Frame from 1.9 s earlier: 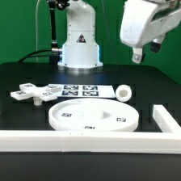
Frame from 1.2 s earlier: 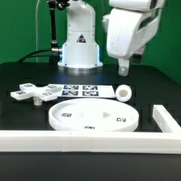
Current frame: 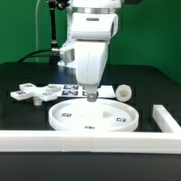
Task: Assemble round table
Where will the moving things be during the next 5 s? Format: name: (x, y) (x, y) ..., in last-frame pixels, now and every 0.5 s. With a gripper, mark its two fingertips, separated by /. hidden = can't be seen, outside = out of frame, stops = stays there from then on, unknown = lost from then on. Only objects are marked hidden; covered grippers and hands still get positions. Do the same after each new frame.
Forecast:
white round tabletop: (94, 116) (94, 116) (94, 116) (94, 116) (93, 117) (101, 118) (108, 119) (113, 120) stops
gripper: (92, 100)/(95, 89) (91, 106)/(95, 94) (90, 114)/(94, 101) (90, 120)/(94, 107) (89, 119)/(92, 111) (89, 119)/(92, 111) (103, 122)/(105, 113) (110, 123)/(111, 114) (109, 121)/(111, 108) (97, 96)/(106, 87) (96, 97)/(108, 88)

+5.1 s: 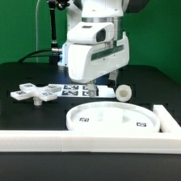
white cylindrical table leg: (124, 93) (124, 93) (124, 93) (124, 93) (124, 93) (124, 93) (124, 93) (123, 93) (122, 93) (121, 93) (123, 76)
gripper: (95, 96)/(109, 89) (99, 94)/(124, 90) (100, 93)/(127, 91) (107, 92)/(131, 94) (106, 91)/(130, 93) (106, 90)/(130, 92) (109, 89)/(133, 90) (109, 94)/(133, 95) (111, 96)/(134, 97) (114, 97)/(129, 97) (116, 76)/(132, 74)

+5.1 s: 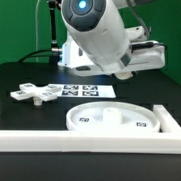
white cylindrical table leg: (123, 72) (124, 75) (128, 74) (126, 75) (124, 76) (116, 78) (116, 82) (114, 86) (113, 89) (114, 91) (113, 95)
gripper: (116, 76)/(132, 74) (116, 78)/(133, 76) (119, 72)/(137, 70) (116, 67)/(137, 64) (113, 69)/(133, 67) (106, 70)/(127, 68) (107, 75)/(127, 73) (104, 79)/(124, 78) (104, 81)/(124, 79) (105, 84)/(124, 82) (104, 89)/(123, 87)

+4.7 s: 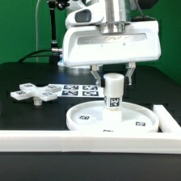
gripper: (104, 87)/(123, 86) (104, 89)/(123, 87) (99, 85)/(130, 82) (99, 78)/(130, 75) (104, 82)/(134, 77) (103, 85)/(132, 80) (102, 87)/(130, 81) (104, 88)/(121, 85) (103, 88)/(123, 85) (102, 88)/(121, 88) (105, 87)/(119, 88)

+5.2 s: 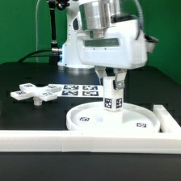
gripper: (106, 87)/(117, 89) (111, 87)/(112, 90) (114, 87)/(110, 91) (114, 86)/(117, 92) (109, 87)/(125, 90) (107, 88)/(135, 88) (105, 90)/(137, 87) (104, 91)/(133, 86) (109, 92)/(128, 87) (111, 93)/(122, 87) (124, 94)/(118, 89)

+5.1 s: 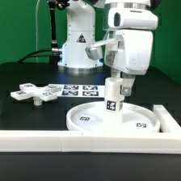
gripper: (125, 95)/(116, 89) (125, 97)/(111, 91) (120, 96)/(111, 92) (114, 96)/(116, 92) (107, 96)/(118, 92) (105, 95)/(122, 93) (103, 95)/(123, 95) (105, 94)/(122, 96) (107, 94)/(119, 96) (105, 93)/(125, 96) (104, 93)/(131, 94)

